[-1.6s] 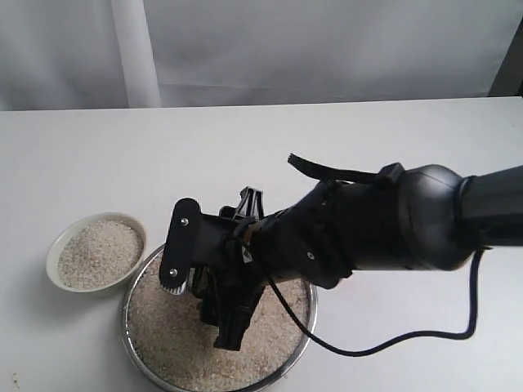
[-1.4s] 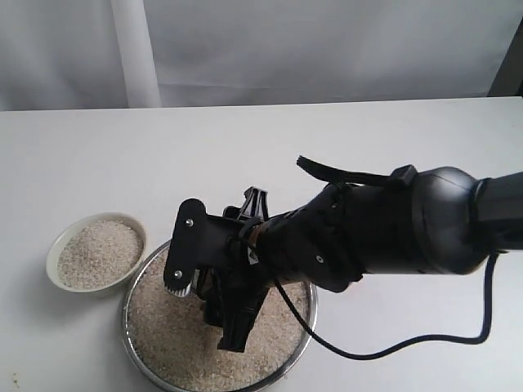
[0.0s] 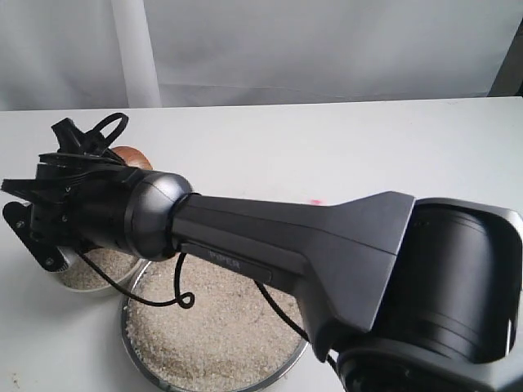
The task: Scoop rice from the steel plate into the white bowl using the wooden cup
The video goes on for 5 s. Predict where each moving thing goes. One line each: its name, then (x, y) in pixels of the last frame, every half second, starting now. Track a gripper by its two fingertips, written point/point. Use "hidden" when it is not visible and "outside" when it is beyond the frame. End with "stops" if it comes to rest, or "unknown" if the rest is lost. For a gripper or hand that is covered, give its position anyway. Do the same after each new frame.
wooden cup: (126, 171) (122, 165) (118, 159) (112, 153) (99, 148) (88, 143) (84, 138) (106, 160) hidden hidden (328, 174)
robot's right gripper: (129, 200)/(95, 153) (124, 197)/(82, 154) (129, 183)/(80, 146) (126, 176)/(74, 140) (117, 169)/(59, 138) (110, 162)/(48, 135) (106, 150)/(41, 126) (112, 170)/(70, 121) (85, 160)/(99, 95) (238, 213)/(272, 154) (295, 193)/(342, 155)

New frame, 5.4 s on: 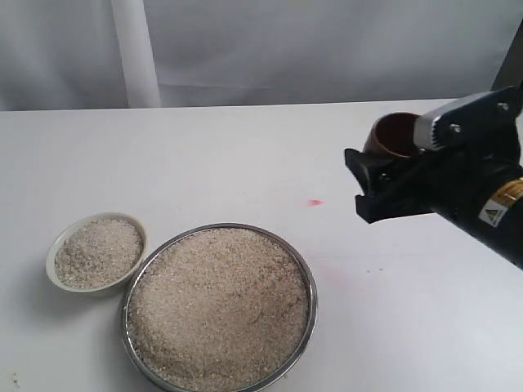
wooden cup: (395, 146) (400, 176) (404, 205) (406, 225) (407, 229) (407, 234) (407, 237) stops
robot's right gripper: (356, 153)/(413, 129) (381, 167)/(441, 152) (369, 211)/(422, 198) (370, 221)/(422, 210) (370, 232)/(420, 220) (370, 232)/(421, 220) (362, 225)/(429, 209) (444, 149)/(517, 139) (509, 147)/(509, 147) (510, 147)/(510, 147) outside

